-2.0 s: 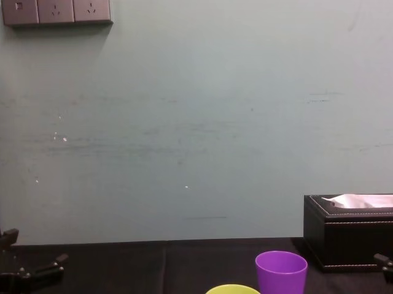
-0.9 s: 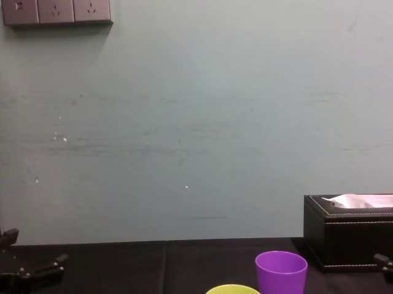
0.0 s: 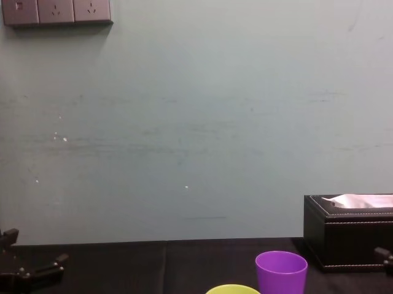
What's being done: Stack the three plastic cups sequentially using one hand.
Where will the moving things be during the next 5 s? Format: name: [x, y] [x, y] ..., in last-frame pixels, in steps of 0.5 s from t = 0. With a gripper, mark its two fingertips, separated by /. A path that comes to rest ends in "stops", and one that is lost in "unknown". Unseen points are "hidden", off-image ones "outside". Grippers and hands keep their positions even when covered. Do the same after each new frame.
right gripper: [377, 252]/[392, 230] outside outside outside outside outside outside outside outside outside [309, 274]/[344, 255]

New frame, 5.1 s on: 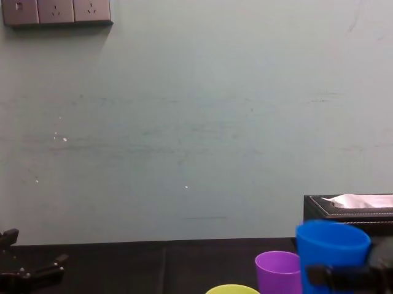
blue plastic cup: [332, 267] [271, 235] [239, 237] [230, 246] [231, 256] [230, 268] [232, 282] [232, 283] [233, 293] stops
right gripper: [309, 274]/[344, 255] [249, 238]/[276, 221] [218, 239]/[244, 223] [209, 249]/[235, 232] [210, 260]/[235, 241] [209, 276]/[235, 253] [211, 292]/[237, 268] [211, 293]/[237, 270] [208, 293]/[244, 262] [209, 239]/[246, 212] [284, 246]/[323, 219]

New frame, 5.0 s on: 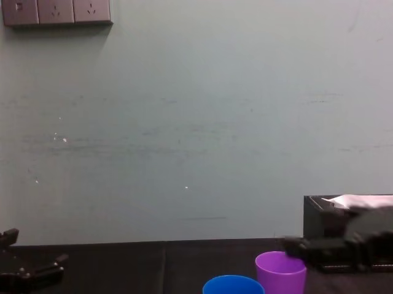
right gripper: [284, 246]/[323, 219] [315, 290]/[353, 267] [296, 293]/[334, 274] [282, 293]/[320, 273] [274, 293]/[311, 273] [269, 293]/[303, 273] [266, 293]/[298, 275] [266, 293]/[296, 277] [266, 293]/[293, 276] [265, 293]/[291, 275] [264, 292]/[288, 276]

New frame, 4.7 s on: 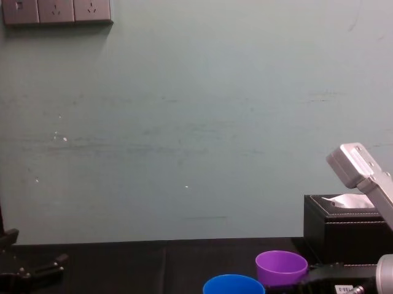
purple plastic cup: [281, 283] [282, 282] [284, 278] [285, 233] [268, 198] [250, 216] [243, 234] [241, 247] [237, 254] [235, 261] [233, 271]
right gripper: [265, 293]/[290, 274] [263, 292]/[286, 277] [263, 286]/[287, 272] [262, 236]/[288, 223] [244, 200]/[270, 187] [225, 219]/[253, 203] [218, 239]/[246, 220] [217, 252]/[245, 232] [213, 259]/[241, 239] [211, 267]/[239, 246] [209, 279]/[236, 256]

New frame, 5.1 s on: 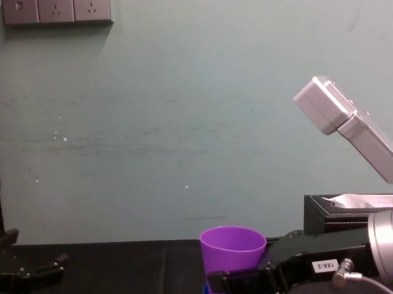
purple plastic cup: [232, 273] [231, 278] [230, 281] [233, 291] stops
right gripper: [209, 282]/[236, 258] [208, 287]/[235, 263] [207, 290]/[234, 266] [205, 292]/[239, 259] [216, 240]/[255, 214] [276, 234]/[323, 220] [294, 276]/[342, 261] [296, 284]/[346, 269] stops

